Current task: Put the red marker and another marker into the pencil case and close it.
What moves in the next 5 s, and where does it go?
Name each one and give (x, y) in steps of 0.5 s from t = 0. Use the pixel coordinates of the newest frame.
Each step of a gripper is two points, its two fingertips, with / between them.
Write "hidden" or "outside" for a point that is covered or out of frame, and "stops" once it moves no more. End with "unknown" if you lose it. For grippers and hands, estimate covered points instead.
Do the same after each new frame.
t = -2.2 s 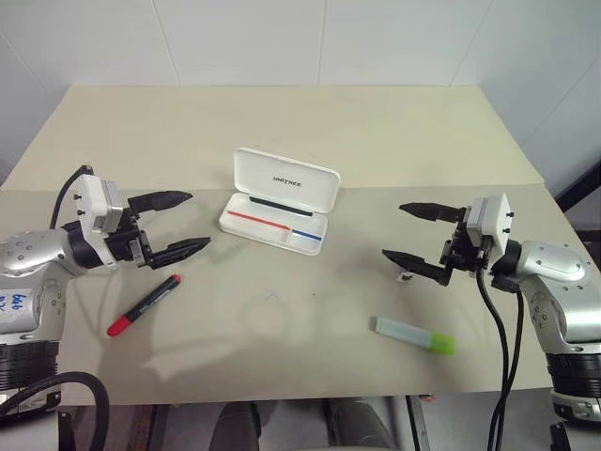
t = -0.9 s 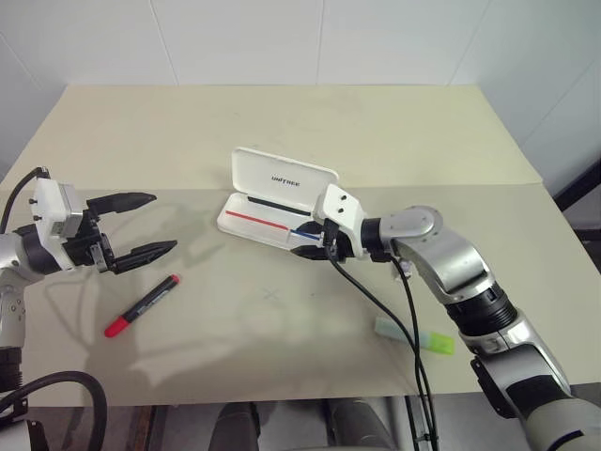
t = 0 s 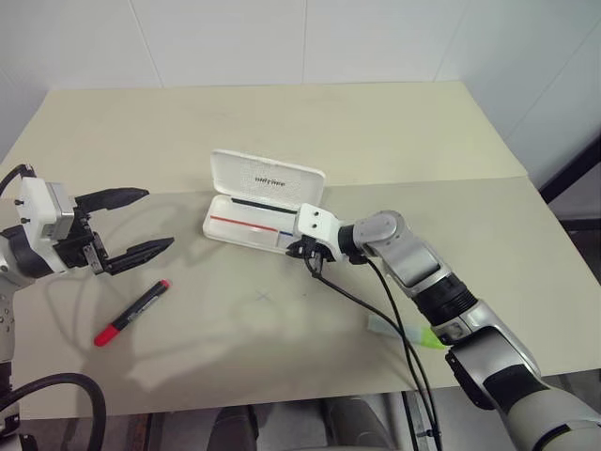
white pencil case: (265, 202) (280, 236) (293, 260) (294, 262) (296, 264) (296, 264) (296, 264) (296, 264) (299, 264) stops
red and black marker: (131, 313) (131, 313) (133, 312) (135, 310) (138, 307) (136, 309) (135, 307) (157, 297) (216, 279) (272, 265) (296, 273)
small gray and purple eraser: hidden hidden (394, 264) (397, 265) (399, 266) (399, 266) (399, 266) (400, 267) (403, 268) stops
left gripper: (149, 192)/(175, 239) (170, 191)/(192, 238) (179, 202)/(198, 246) (168, 227)/(186, 268) (158, 253)/(174, 290) (151, 277)/(166, 306) (150, 292)/(161, 309) (173, 286)/(178, 298) (230, 269)/(234, 284) (283, 256)/(286, 270) (314, 254)/(314, 275)
right gripper: (287, 246)/(285, 253) (310, 279)/(308, 287) (328, 287)/(327, 304) (331, 252)/(331, 290) (333, 217)/(336, 276) (334, 207)/(331, 266) (338, 205)/(332, 263) (351, 201)/(342, 257) (370, 199)/(357, 250) (388, 205)/(370, 254) (399, 208)/(378, 255)

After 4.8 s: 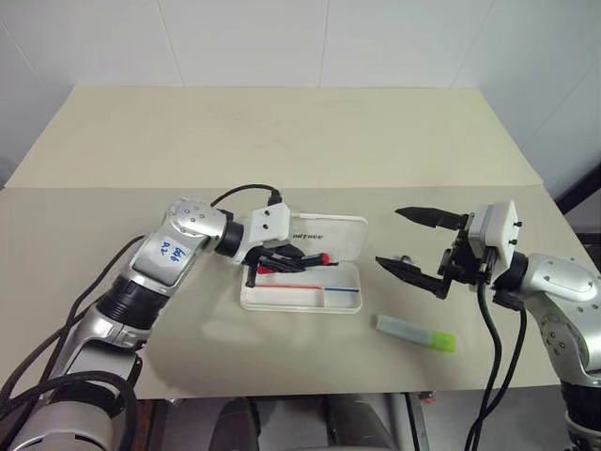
red and black marker: (293, 264) (298, 279) (298, 280) (301, 279) (301, 279) (301, 279) (299, 280) (296, 281) (292, 282) stops
green highlighter: (417, 335) (417, 335) (417, 335) (420, 335) (420, 335) (420, 335) (391, 316) (354, 292) (312, 283) (291, 288) (271, 294)
left gripper: (304, 256)/(306, 270) (310, 248)/(308, 280) (289, 234)/(285, 283) (276, 237)/(273, 290) (261, 251)/(257, 306) (239, 245)/(237, 302) (228, 243)/(227, 298) (215, 240)/(216, 294) (201, 242)/(205, 297) (196, 241)/(201, 296) (192, 241)/(198, 297)
right gripper: (394, 210)/(376, 257) (408, 217)/(386, 264) (424, 244)/(405, 288) (454, 281)/(436, 323) (439, 314)/(433, 365) (415, 321)/(413, 358) (386, 304)/(384, 329) (349, 280)/(347, 304) (309, 271)/(306, 293) (287, 275)/(284, 297) (268, 282)/(264, 303)

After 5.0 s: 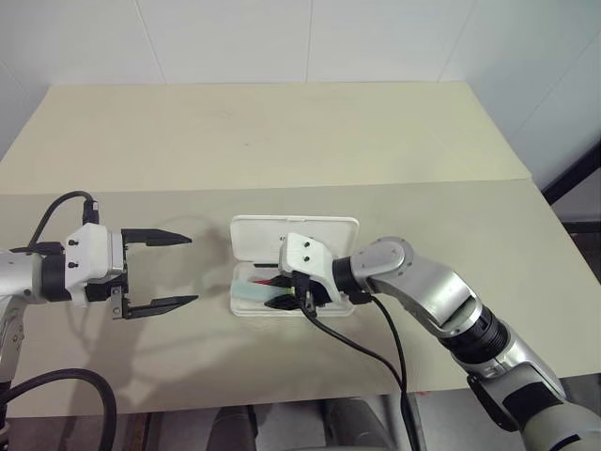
small gray and purple eraser: hidden hidden hidden hidden (399, 267) (399, 267) (399, 267) (405, 265) (414, 262) (409, 269) (379, 282)
left gripper: (192, 241)/(198, 297) (193, 241)/(199, 297) (194, 237)/(201, 294) (198, 234)/(204, 290) (211, 230)/(216, 286) (229, 228)/(231, 283) (247, 226)/(247, 280) stops
right gripper: (268, 282)/(264, 303) (268, 285)/(265, 308) (272, 289)/(269, 311) (270, 267)/(270, 310) (299, 247)/(293, 289) (350, 247)/(332, 277) (400, 246)/(371, 265) (416, 248)/(390, 263) (420, 252)/(405, 262) (408, 262)/(403, 273) (377, 274)/(375, 288)

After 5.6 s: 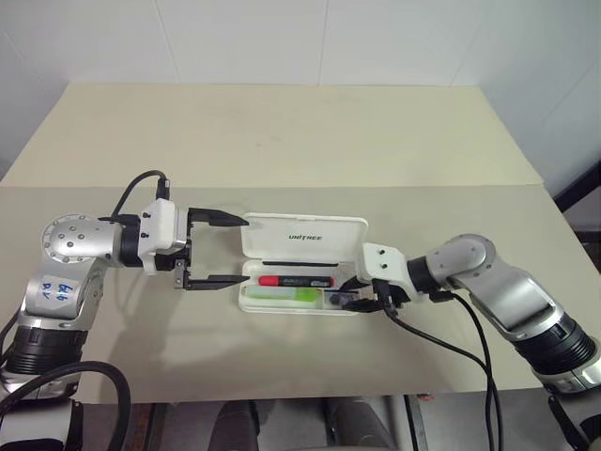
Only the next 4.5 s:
white pencil case: (301, 264) (301, 264) (301, 263) (301, 263) (301, 263) (301, 269) (301, 283) stops
left gripper: (250, 224)/(250, 278) (244, 219)/(246, 269) (238, 214)/(241, 259) (240, 213)/(240, 239) (246, 211)/(241, 225) (257, 222)/(251, 229) (277, 266)/(276, 271) (268, 261)/(271, 272) (243, 230)/(253, 253) (221, 222)/(237, 258)
right gripper: (340, 288)/(342, 306) (353, 260)/(353, 300) (370, 235)/(366, 284) (379, 208)/(369, 255) (376, 203)/(364, 248) (373, 199)/(361, 244) (372, 198)/(359, 243) (372, 204)/(358, 247) (373, 209)/(359, 251) (379, 204)/(365, 246)

